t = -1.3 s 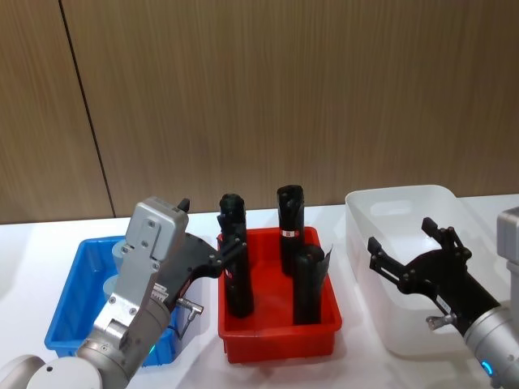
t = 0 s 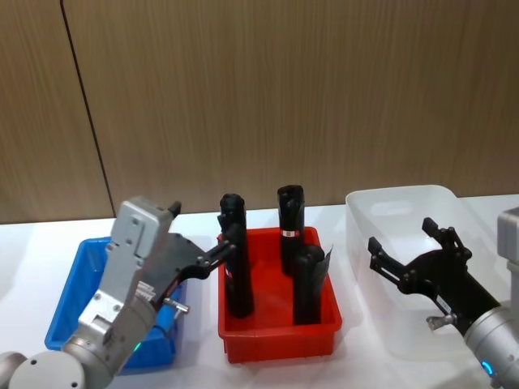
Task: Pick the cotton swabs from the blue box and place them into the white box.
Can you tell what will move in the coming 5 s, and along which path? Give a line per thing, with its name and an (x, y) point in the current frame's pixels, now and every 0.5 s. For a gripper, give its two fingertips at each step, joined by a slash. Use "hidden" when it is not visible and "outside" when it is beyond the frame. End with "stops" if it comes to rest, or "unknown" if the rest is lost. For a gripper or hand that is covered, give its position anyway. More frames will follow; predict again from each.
cotton swab jar with blue lid: hidden hidden hidden (122, 302) (124, 302) (123, 302) (122, 302) (122, 302) (123, 302) (127, 297) (133, 272)
robot's left gripper: (176, 211)/(227, 234) (143, 227)/(194, 243) (112, 249)/(164, 259) (97, 270)/(148, 276) (88, 278)/(138, 281) (88, 282)/(137, 283) (95, 289)/(142, 289) (100, 293)/(145, 294) (109, 291)/(150, 293) (117, 284)/(146, 287) (120, 258)/(151, 264)

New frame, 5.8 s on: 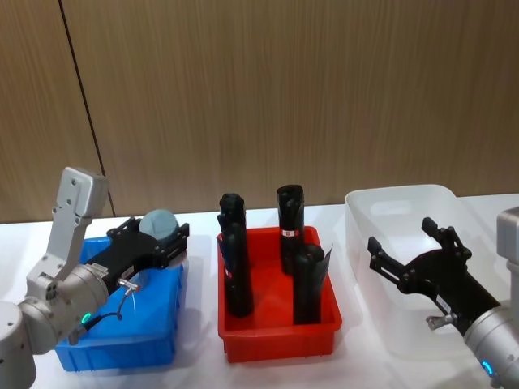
cotton swab jar with blue lid: (163, 239) (191, 237) (219, 248) (241, 260) (253, 266) (255, 268) stops
robot's left gripper: (157, 221)/(187, 232) (189, 218)/(215, 234) (219, 225)/(239, 245) (245, 237)/(260, 261) (253, 241)/(267, 266) stops
robot's right gripper: (373, 239)/(425, 220) (373, 239)/(425, 220) (373, 239)/(425, 220) (373, 239)/(425, 220) (373, 239)/(425, 220) (362, 243)/(411, 217) (344, 248)/(387, 214) (327, 263)/(362, 222) (308, 278)/(337, 234) (287, 290)/(314, 245) (268, 301)/(293, 254)

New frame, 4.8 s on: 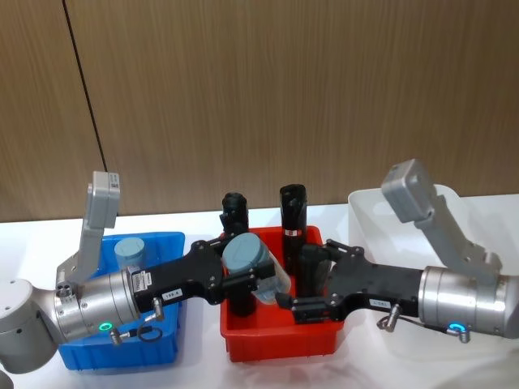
cotton swab jar with blue lid: (256, 268) (256, 268) (255, 268) (254, 268) (253, 266) (256, 263) (275, 256) (312, 243) (352, 227) (393, 212) (411, 247)
robot's right gripper: (274, 297)/(300, 251) (262, 306)/(286, 258) (253, 308)/(277, 260) (245, 303)/(268, 258) (244, 291)/(261, 260) (244, 288)/(261, 257) (261, 282)/(278, 253) (305, 263)/(324, 237) (353, 234)/(375, 212) (392, 222)/(415, 203) (401, 230)/(428, 210)

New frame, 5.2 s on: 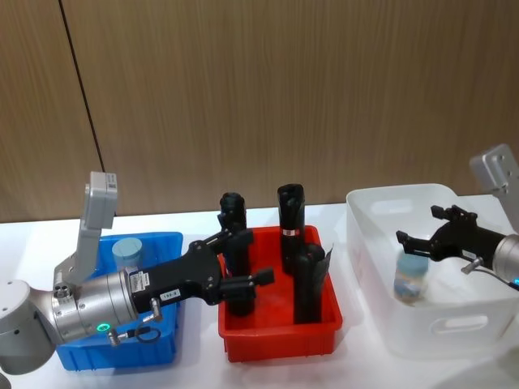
robot's left gripper: (252, 238)/(271, 275) (252, 238)/(271, 275) (252, 238)/(274, 274) (248, 237)/(278, 271) (239, 233)/(276, 265) (228, 227)/(269, 258) (214, 220)/(260, 248) (195, 211)/(246, 236) (187, 207)/(240, 231) stops
robot's right gripper: (399, 233)/(432, 209) (395, 231)/(431, 204) (388, 234)/(425, 207) (374, 239)/(415, 213) (368, 240)/(416, 217) (373, 239)/(425, 220) (373, 239)/(425, 220) (373, 239)/(425, 221) (373, 239)/(425, 220) (372, 241)/(423, 222) (359, 253)/(406, 231)

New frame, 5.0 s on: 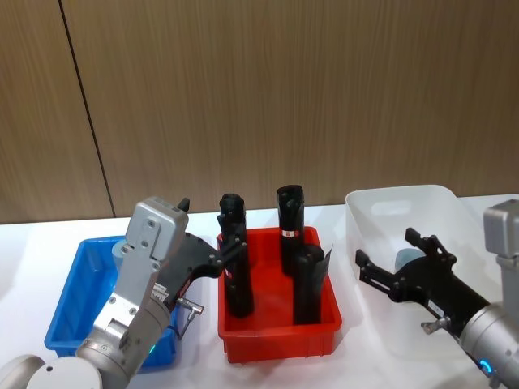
black garbage bag roll: (309, 284) (310, 284) (311, 284) (310, 284) (309, 284) (309, 284) (308, 284) (314, 256) (320, 228) (339, 208) (367, 194)
robot's right gripper: (359, 253)/(406, 231) (334, 264)/(377, 241) (312, 269)/(353, 245) (303, 269)/(343, 245) (294, 271)/(333, 248) (288, 269)/(327, 246) (289, 261)/(316, 245) (293, 246)/(315, 233) (301, 204)/(325, 191) (331, 153)/(358, 141) (370, 134)/(397, 123)

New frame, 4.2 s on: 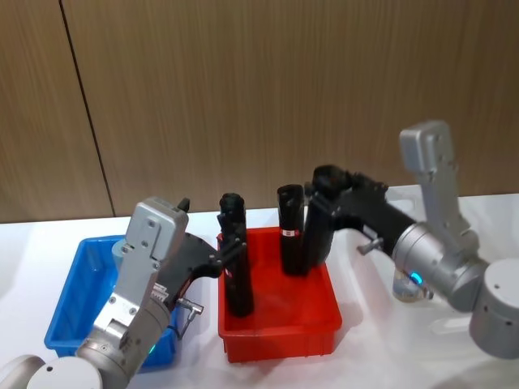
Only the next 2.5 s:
black garbage bag roll: (322, 216) (350, 202) (378, 189) (397, 189) (383, 211) (390, 231)
robot's right gripper: (310, 181)/(335, 168) (347, 141)/(374, 129) (380, 136)/(407, 125) (389, 149)/(419, 138) (382, 158)/(428, 141) (384, 159)/(430, 142)

